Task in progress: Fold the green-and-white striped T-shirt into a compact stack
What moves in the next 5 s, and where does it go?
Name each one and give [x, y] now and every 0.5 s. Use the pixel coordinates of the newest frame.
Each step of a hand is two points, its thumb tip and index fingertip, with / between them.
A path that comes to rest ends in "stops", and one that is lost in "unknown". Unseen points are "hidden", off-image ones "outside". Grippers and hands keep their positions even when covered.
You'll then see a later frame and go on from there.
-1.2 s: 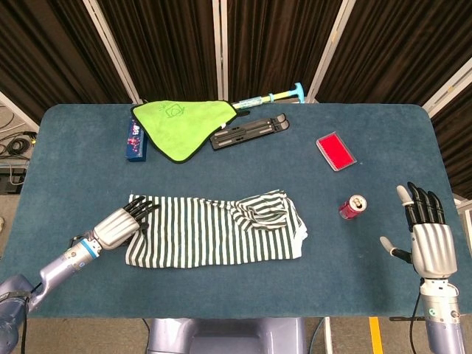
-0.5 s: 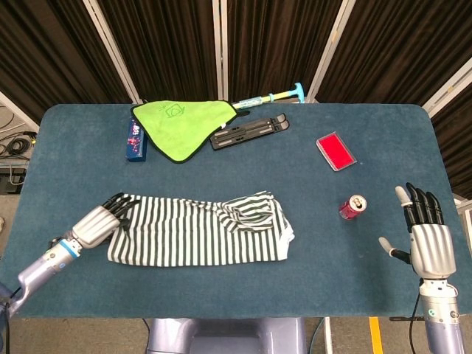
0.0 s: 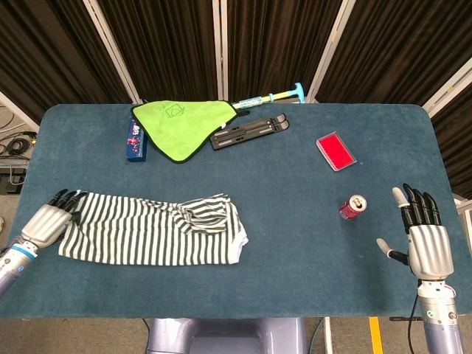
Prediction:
green-and-white striped T-shirt: [153, 230] [133, 229] [152, 228] [168, 228] [176, 229] stops
left robot hand: [78, 218]/[87, 193] [59, 212]/[63, 185] [105, 198]/[109, 167] [162, 204]/[172, 177] [195, 223]/[210, 195] [198, 236]/[218, 200] [190, 229]/[205, 188] [179, 248]/[198, 207] [197, 256]/[217, 217] [207, 251]/[225, 211] [198, 240]/[213, 198]
right robot hand: [378, 240]/[395, 189] [378, 240]/[395, 189] [381, 239]/[398, 187] [381, 239]/[399, 187] [383, 238]/[401, 186] [383, 238]/[402, 186] stops

